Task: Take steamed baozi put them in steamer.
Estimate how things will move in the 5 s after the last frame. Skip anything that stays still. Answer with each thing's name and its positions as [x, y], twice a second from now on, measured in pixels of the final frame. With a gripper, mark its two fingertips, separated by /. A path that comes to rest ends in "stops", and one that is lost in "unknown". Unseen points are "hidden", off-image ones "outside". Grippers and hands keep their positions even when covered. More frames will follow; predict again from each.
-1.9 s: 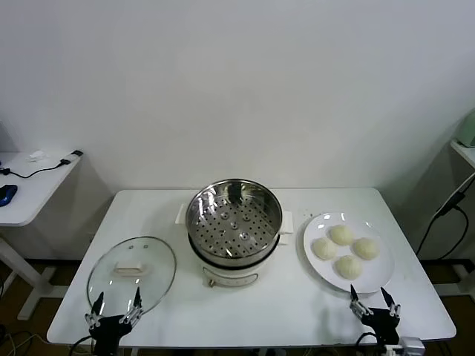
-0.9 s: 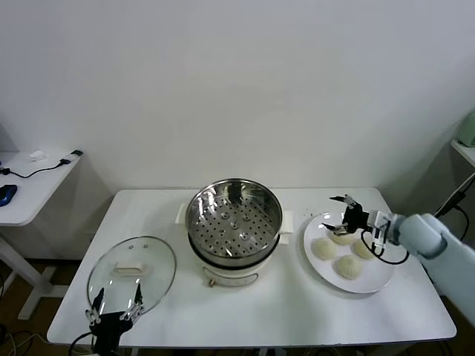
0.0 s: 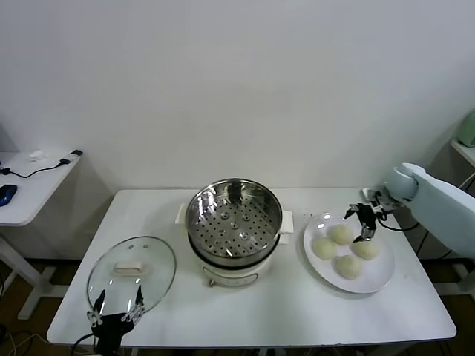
white baozi: [341, 235] [341, 235] [340, 231] [320, 195] [269, 184] [242, 196] [238, 203] stops
robot's left gripper: [103, 290]/[138, 285] [103, 292]/[138, 286] [101, 291]/[136, 286] [103, 289]/[139, 284] [108, 288]/[144, 284] [113, 287]/[149, 284] [114, 286]/[149, 283] [116, 286]/[151, 283] stops
robot's right gripper: [347, 221]/[355, 244] [341, 224]/[347, 246] [341, 227]/[346, 242] [322, 183]/[330, 199] [246, 181]/[265, 192] [233, 200]/[252, 203] [231, 207]/[249, 209] [224, 200]/[250, 203] [264, 175]/[290, 188] [325, 200]/[342, 223] [331, 227]/[340, 252]

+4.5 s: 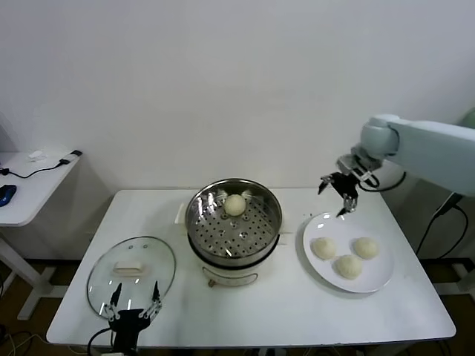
white baozi: [324, 248] [324, 248] [324, 248] [316, 243] [279, 218] [242, 193] [215, 207] [211, 221] stops
robot's right gripper: [325, 200]/[342, 223] [331, 227]/[340, 252] [327, 239]/[333, 262] [328, 239]/[332, 255] [317, 190]/[320, 208] [247, 178]/[250, 197] [219, 204]/[221, 223] [216, 214]/[217, 232] [213, 200]/[217, 226] [273, 180]/[282, 206] [339, 221]/[351, 247]

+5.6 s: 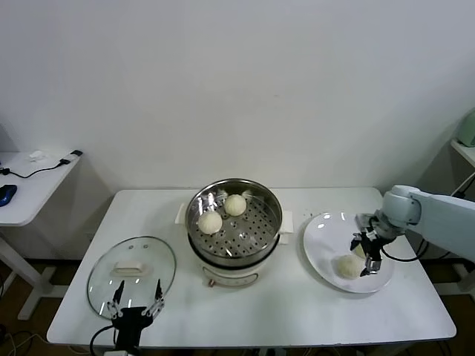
white baozi: [349, 267] [349, 267] [346, 247] [309, 198] [256, 219] [237, 243] [232, 247] stops
robot's right gripper: [354, 252]/[363, 278] [349, 254]/[356, 280] [347, 244]/[354, 266] [298, 177]/[314, 197] [241, 211]/[265, 221] [228, 243]/[253, 247] [220, 247]/[250, 250] [248, 205]/[277, 215] [332, 180]/[350, 203] [361, 217]/[372, 241] [366, 234]/[373, 258]

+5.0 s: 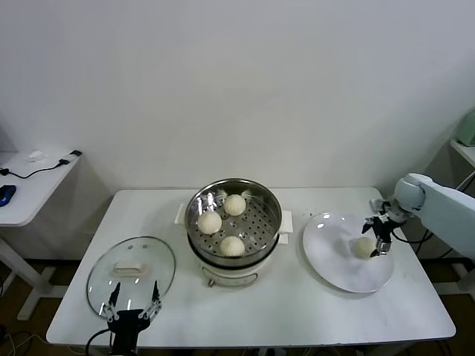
white baozi: [365, 248] [365, 248] [361, 234] [339, 225] [305, 223] [272, 222] [257, 221] stops
robot's left gripper: [118, 283]/[154, 280] [118, 283]/[154, 281] [119, 283]/[155, 280] [124, 280]/[160, 279] [126, 279]/[161, 277] [122, 279]/[158, 277] [122, 278]/[158, 277] [121, 278]/[157, 276] [111, 272]/[148, 268] [103, 265]/[140, 261] [84, 258]/[123, 258]
robot's right gripper: [366, 234]/[373, 258] [366, 238]/[372, 260] [367, 234]/[372, 253] [330, 188]/[336, 208] [267, 187]/[272, 209] [263, 208]/[267, 229] [259, 208]/[263, 231] [257, 191]/[259, 217] [286, 123]/[270, 144] [349, 150]/[323, 161] [375, 225]/[347, 228]

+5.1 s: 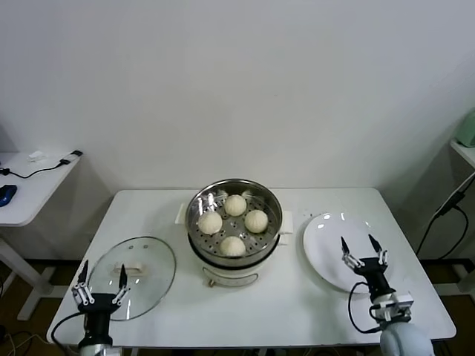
glass lid with white handle: [131, 278] [131, 278] [131, 278] [131, 278] [131, 278] [123, 273] [125, 254] [138, 228] [185, 219] [222, 215] [235, 214]
robot's left gripper: [83, 259]/[121, 261] [100, 271]/[120, 282] [112, 263]/[125, 276] [116, 252]/[125, 265] [117, 257]/[121, 264] [118, 259]/[118, 260] [93, 236]/[94, 238] [105, 202]/[106, 203] [161, 194]/[162, 196] [203, 189]/[204, 191] [222, 188]/[222, 190]
robot's right gripper: [373, 233]/[345, 235] [364, 253]/[336, 254] [369, 265]/[340, 265] [371, 271]/[342, 270] [368, 273]/[339, 273] [367, 276]/[338, 276] [366, 275]/[337, 276] [363, 274]/[334, 275] [364, 275]/[334, 277] [369, 278]/[339, 279] [372, 279]/[342, 280]

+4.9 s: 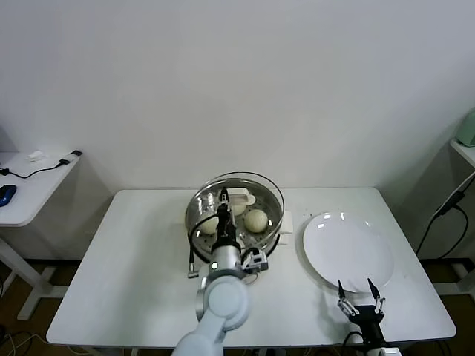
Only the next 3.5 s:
robot's left gripper: [220, 187]/[220, 189] [222, 193]/[223, 194] [222, 195]/[222, 197] [220, 193]/[221, 198] [220, 188]/[224, 204] [203, 187]/[224, 207] [138, 210]/[172, 219] [115, 241]/[147, 243]

